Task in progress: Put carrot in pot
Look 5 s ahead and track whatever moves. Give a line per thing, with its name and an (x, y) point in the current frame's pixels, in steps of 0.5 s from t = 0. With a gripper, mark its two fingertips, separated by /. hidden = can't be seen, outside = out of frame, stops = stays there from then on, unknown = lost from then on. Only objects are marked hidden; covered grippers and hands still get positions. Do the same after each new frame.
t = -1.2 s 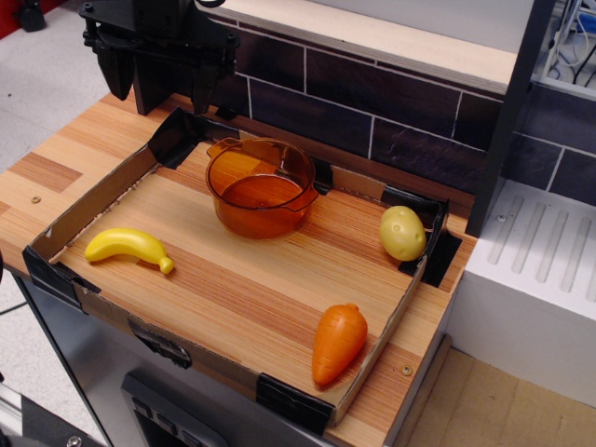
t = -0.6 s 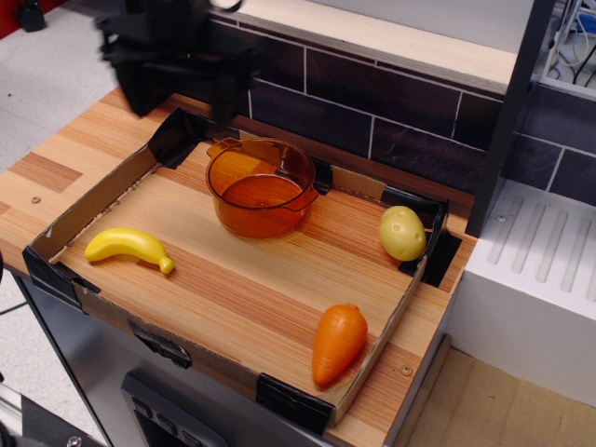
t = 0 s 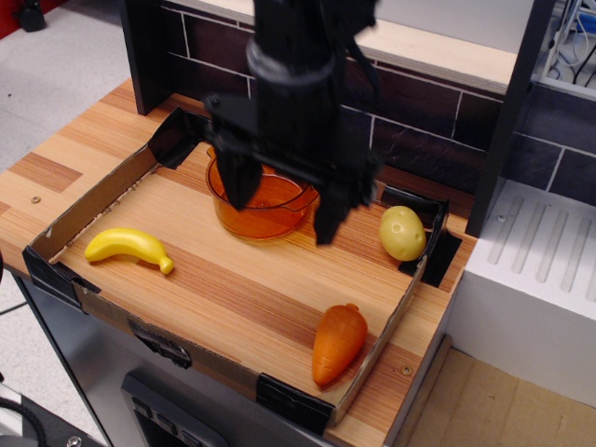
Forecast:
orange toy carrot: (339, 343) (338, 343) (336, 342) (333, 342) (329, 326) (323, 286) (268, 134) (255, 147) (251, 166) (257, 190) (257, 190)
black robot gripper: (238, 209)/(323, 244) (268, 277)/(347, 310) (275, 300)/(352, 333) (282, 324)/(356, 356) (285, 325)/(356, 353) (284, 293)/(351, 311) (233, 154)/(298, 156) (222, 162)/(281, 168) (214, 164)/(276, 171) (212, 136)/(291, 143) (217, 75)/(304, 78)

